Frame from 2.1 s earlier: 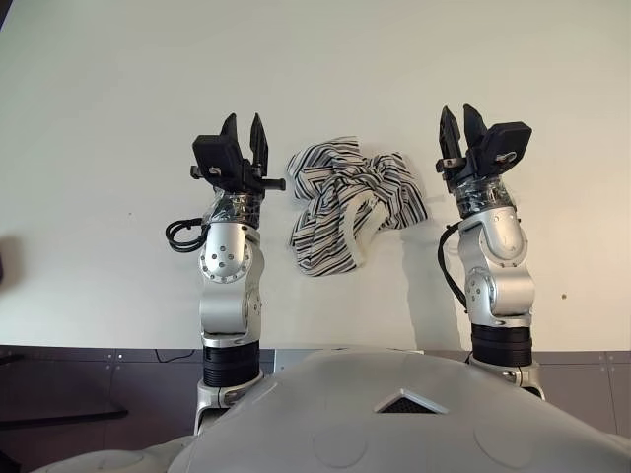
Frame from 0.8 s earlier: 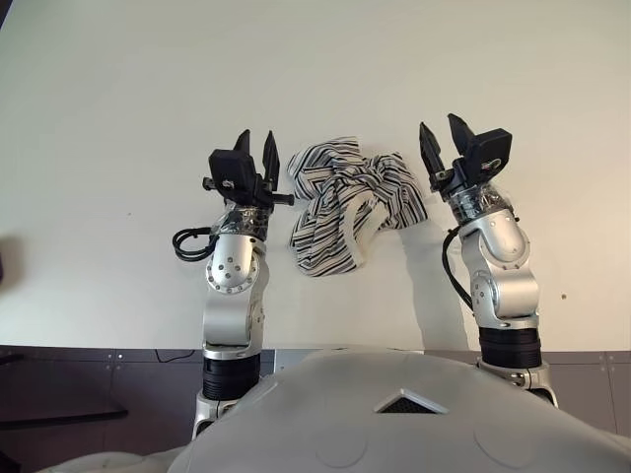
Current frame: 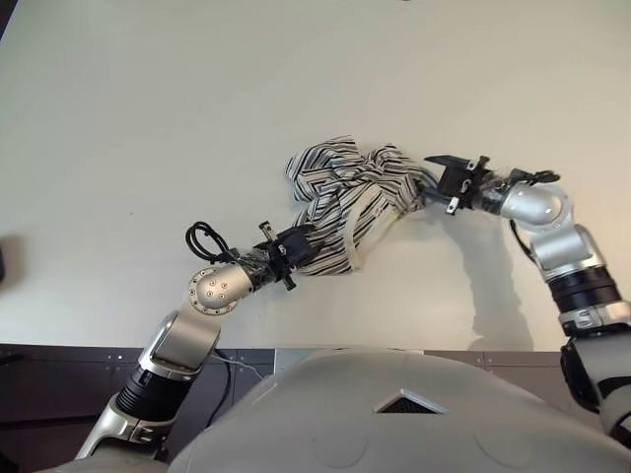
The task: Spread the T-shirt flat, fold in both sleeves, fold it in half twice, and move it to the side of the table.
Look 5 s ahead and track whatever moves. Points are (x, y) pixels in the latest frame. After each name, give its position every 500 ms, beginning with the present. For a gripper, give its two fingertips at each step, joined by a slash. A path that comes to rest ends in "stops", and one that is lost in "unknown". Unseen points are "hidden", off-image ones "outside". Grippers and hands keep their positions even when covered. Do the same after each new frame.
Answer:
black and white striped T-shirt: (351, 200) (375, 210) (375, 210) (375, 210) (375, 210) (375, 209) (375, 208) (375, 207) (376, 209) stops
left gripper: (314, 227)/(321, 246) (297, 224)/(304, 242) (292, 227)/(295, 247) (287, 231)/(287, 251) (282, 235)/(279, 255) (283, 233)/(280, 249) (285, 231)/(280, 243) (286, 230)/(281, 237) (283, 232)/(279, 241) (281, 235)/(276, 244) (280, 238)/(275, 247)
right gripper: (420, 190)/(423, 159) (461, 168)/(468, 140) (451, 175)/(460, 147) (441, 182)/(452, 154) (431, 189)/(444, 161) (438, 199)/(445, 169) (446, 209)/(447, 178) (454, 219)/(449, 187) (461, 215)/(458, 184) (468, 210)/(468, 182) (473, 210)/(475, 183)

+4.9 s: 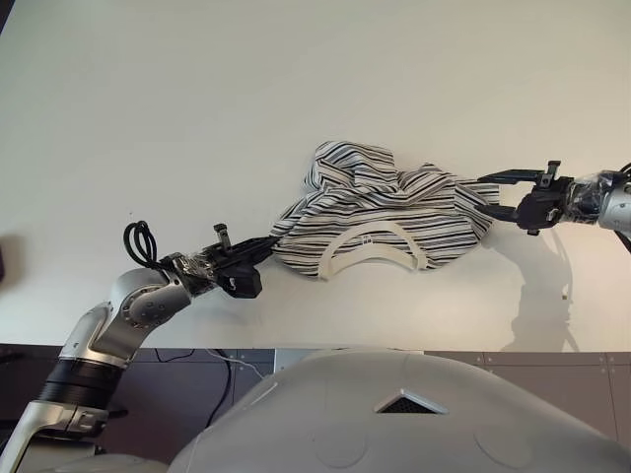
black and white striped T-shirt: (379, 213) (379, 213) (379, 214) (377, 189) (373, 98) (378, 35) (383, 36) (394, 156) (399, 231) (398, 242) (398, 243)
left gripper: (279, 237)/(274, 246) (283, 240)/(278, 248) (287, 241)/(282, 248) (266, 183)/(264, 190) (216, 39)/(220, 48) outside outside (282, 258)/(281, 266) (282, 291)/(280, 300) (274, 270)/(275, 287) (303, 189)/(306, 214)
right gripper: (473, 207)/(476, 179) (474, 223)/(472, 197) (474, 236)/(467, 214) (482, 179)/(476, 170) (531, 59)/(530, 49) outside (552, 22)/(555, 9) (539, 177)/(537, 167) (513, 296)/(507, 286) (520, 310)/(510, 295) (483, 239)/(480, 221)

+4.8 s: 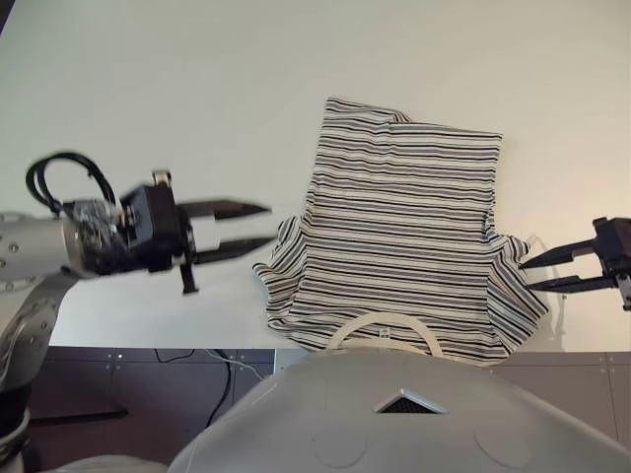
black and white striped T-shirt: (398, 243) (398, 243) (374, 242) (377, 253) (376, 254) (375, 255) (369, 245) (366, 231) (373, 198) (377, 183) (376, 185)
left gripper: (272, 209)/(277, 236) (348, 160)/(350, 179) (298, 176)/(300, 194) (301, 196)/(303, 214) (299, 200)/(299, 218) (297, 203)/(297, 221) (292, 192)/(293, 210) (288, 174)/(290, 192) (289, 129)/(294, 148) (296, 151)/(301, 169) (290, 206)/(297, 222)
right gripper: (525, 286)/(519, 266) (420, 169)/(423, 153) (408, 144)/(414, 126) (409, 219)/(409, 204) (441, 191)/(446, 174) (461, 172)/(470, 153) (449, 138)/(461, 118) (438, 111)/(452, 91) (432, 117)/(442, 95) (437, 128)/(446, 102) (463, 193)/(470, 167)

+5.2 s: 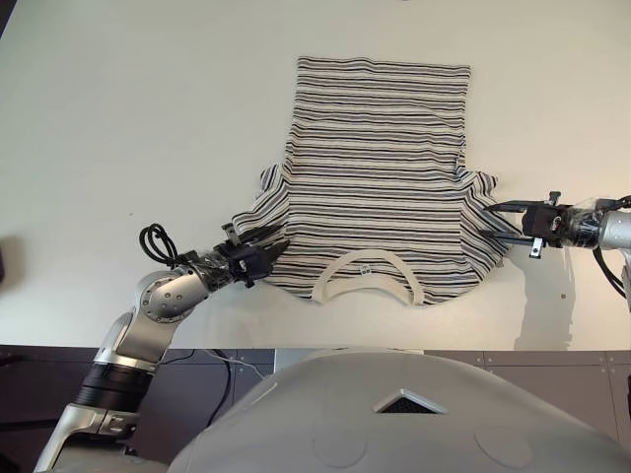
left gripper: (283, 226)/(291, 240) (255, 206)/(268, 215) (228, 185)/(246, 190) (225, 190)/(239, 191) (238, 212)/(244, 209) (244, 226)/(244, 222) (247, 219)/(248, 217) (263, 206)/(266, 206) (271, 203)/(278, 208) (279, 200)/(290, 209) (287, 184)/(298, 196)
right gripper: (477, 233)/(483, 208) (473, 190)/(488, 173) (470, 148)/(492, 139) (470, 126)/(496, 118) (472, 117)/(500, 107) (471, 113)/(499, 101) (469, 117)/(498, 107) (468, 122)/(495, 113) (463, 123)/(491, 114) (459, 124)/(486, 115) (455, 120)/(481, 111)

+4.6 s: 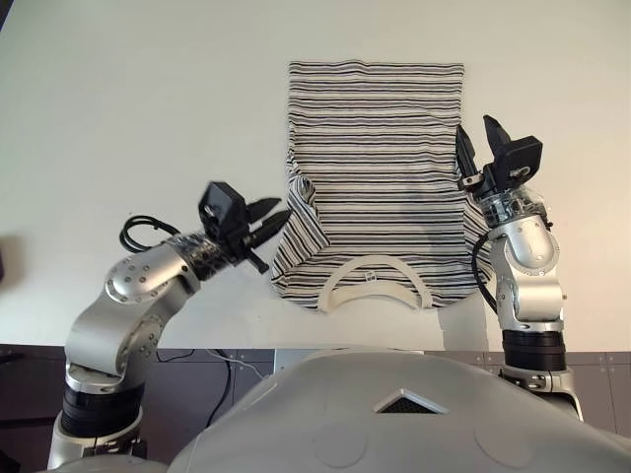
left gripper: (281, 199)/(293, 210) (288, 181)/(299, 192) (296, 163)/(306, 174) (296, 173)/(307, 182) (257, 192)/(272, 197) (267, 202)/(282, 208) stops
right gripper: (458, 124)/(485, 115) (454, 119)/(480, 110) (450, 114)/(475, 104) (462, 132)/(487, 124) (507, 221)/(525, 220) (513, 226)/(519, 228) (517, 216)/(522, 216) (521, 206)/(525, 203) (519, 224)/(524, 224) (503, 226)/(509, 227) (508, 226)/(511, 226)

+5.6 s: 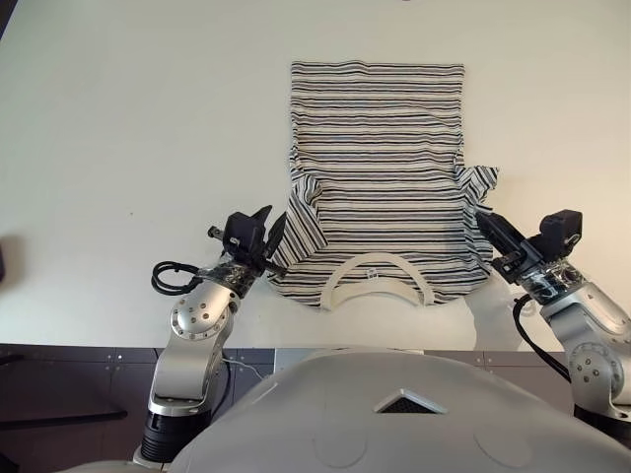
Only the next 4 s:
left gripper: (272, 205)/(287, 211) (278, 205)/(292, 212) (280, 203)/(294, 212) (277, 205)/(290, 214) (261, 230)/(272, 242) (260, 253)/(265, 270) (285, 265)/(279, 285) (290, 273)/(283, 286) (292, 279)/(286, 290)
right gripper: (475, 213)/(478, 213) (446, 220)/(450, 220) (428, 243)/(432, 240) (448, 229)/(455, 220) (471, 216)/(477, 206) (490, 203)/(497, 193) (499, 193)/(507, 184) (504, 253)/(509, 232) (491, 277)/(488, 245)

